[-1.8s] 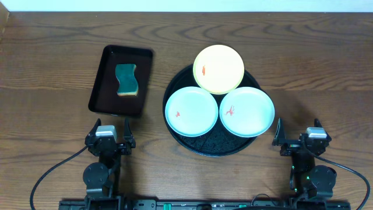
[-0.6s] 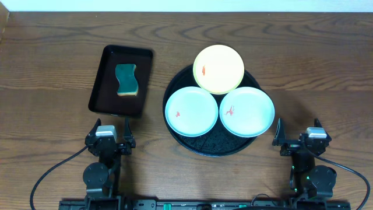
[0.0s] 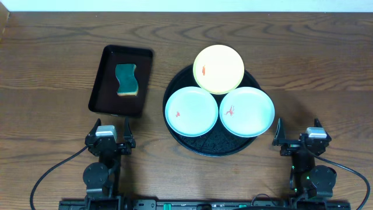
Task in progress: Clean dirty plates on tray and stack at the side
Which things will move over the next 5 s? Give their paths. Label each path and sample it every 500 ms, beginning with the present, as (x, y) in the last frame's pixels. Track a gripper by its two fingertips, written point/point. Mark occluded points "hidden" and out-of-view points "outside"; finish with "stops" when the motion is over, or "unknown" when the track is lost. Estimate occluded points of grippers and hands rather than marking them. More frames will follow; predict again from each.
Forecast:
robot's left gripper: (100, 120)/(125, 118) (100, 120)/(125, 118) (100, 120)/(125, 118) (106, 119)/(130, 118) (120, 112)/(140, 117) (117, 104)/(140, 107) (139, 91)/(157, 87) (108, 77)/(136, 65) (97, 60)/(124, 49) (108, 79)/(132, 70) (115, 83)/(136, 75)

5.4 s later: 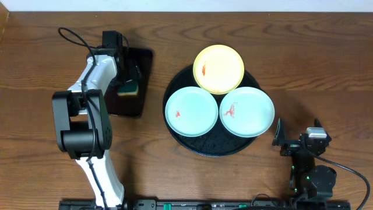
green and yellow sponge: (126, 79) (126, 79) (126, 79) (124, 74) (118, 60) (115, 54) (114, 54) (114, 57) (116, 67) (112, 60) (150, 72)
robot's left gripper: (117, 82)/(135, 75) (118, 81)/(134, 75) (119, 81)/(134, 76) (120, 71)/(127, 69) (109, 44)/(111, 44) (110, 53)/(112, 52) (105, 50)/(108, 49) (113, 66)/(115, 66) (99, 45)/(102, 44) (107, 55)/(109, 55) (148, 65)/(150, 64)

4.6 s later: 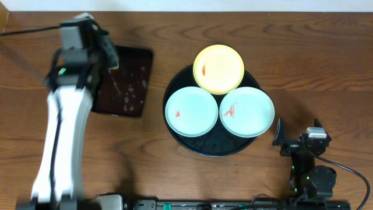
green and yellow sponge: (110, 53) (160, 76) (188, 100) (198, 108) stops
robot's left gripper: (103, 44)/(105, 43) (165, 76)/(167, 75) (200, 105)/(202, 104) (195, 107)/(197, 106) stops
robot's right gripper: (281, 119)/(314, 119) (281, 119)/(314, 119) (281, 119)/(314, 119) (281, 118)/(314, 119) (281, 119)/(314, 119) (268, 120)/(296, 114) (276, 114)/(305, 104) (249, 74)/(268, 64) (225, 83)/(232, 83) (216, 93)/(222, 92) (211, 100)/(216, 99)

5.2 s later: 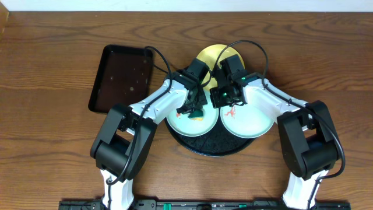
green and yellow sponge: (197, 107) (197, 108) (197, 108) (197, 109) (197, 109) (198, 109) (197, 109) (196, 109) (174, 110) (177, 99) (179, 106)
robot's left gripper: (193, 106)/(196, 105) (190, 106)/(199, 103) (186, 108)/(204, 101) (185, 108)/(204, 101) (185, 105)/(204, 99) (188, 104)/(207, 101) (188, 108)/(202, 105) (191, 108)/(196, 108) (166, 111)/(168, 110) (168, 97)/(170, 96) (177, 113)/(179, 112)
robot's right gripper: (213, 100)/(214, 100) (213, 101)/(213, 101) (215, 104)/(215, 104) (215, 105)/(215, 105) stops

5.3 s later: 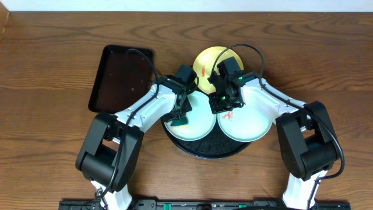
green and yellow sponge: (180, 113) (153, 88) (140, 83) stops
light green plate: (190, 116) (191, 115) (191, 106) (202, 100) (209, 95) (210, 92) (218, 86) (234, 77) (251, 68) (292, 63) (309, 69)
robot's left gripper: (172, 113)/(174, 113) (142, 86)/(144, 84) (128, 77)/(130, 76) (124, 85)/(126, 84) stops
robot's right gripper: (213, 107)/(213, 107) (215, 107)/(215, 107) (217, 92)/(217, 92) (231, 86)/(231, 86) (227, 86)/(227, 86) (231, 77)/(231, 77) (225, 80)/(225, 80) (218, 80)/(218, 80) (258, 68)/(258, 68) (333, 68)/(333, 68) (330, 83)/(331, 84)

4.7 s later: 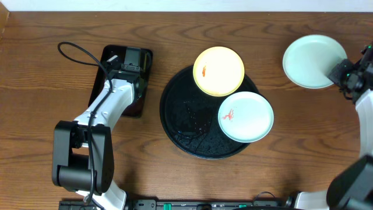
green and yellow sponge: (138, 85) (138, 85) (138, 85) (138, 85) (138, 85) (138, 85) (138, 85) (139, 85) (140, 83) (148, 85) (173, 96)
light green plate: (315, 61) (306, 75) (302, 80) stops
yellow plate: (219, 71) (219, 71) (219, 71) (219, 71) (215, 72) (199, 85) (185, 107) (191, 115) (192, 111) (193, 108) (192, 107)
robot's left gripper: (124, 86)/(126, 85) (124, 86)/(126, 85) (124, 86)/(126, 85) (124, 86)/(126, 85) (124, 86)/(126, 85) (124, 86)/(126, 85) (124, 86)/(126, 85) (124, 86)/(126, 85) (128, 87)/(130, 85) (140, 82)/(143, 81) (178, 99)/(180, 98)
robot's right gripper: (342, 74)/(342, 74) (322, 80)/(335, 90) (275, 54)/(290, 58) (240, 69)/(252, 70) (237, 76)/(239, 76) (216, 84)/(216, 84) (208, 101)/(208, 101) (218, 109)/(218, 109) (218, 101)/(218, 101) (216, 99)/(216, 99) (215, 98)/(215, 98)

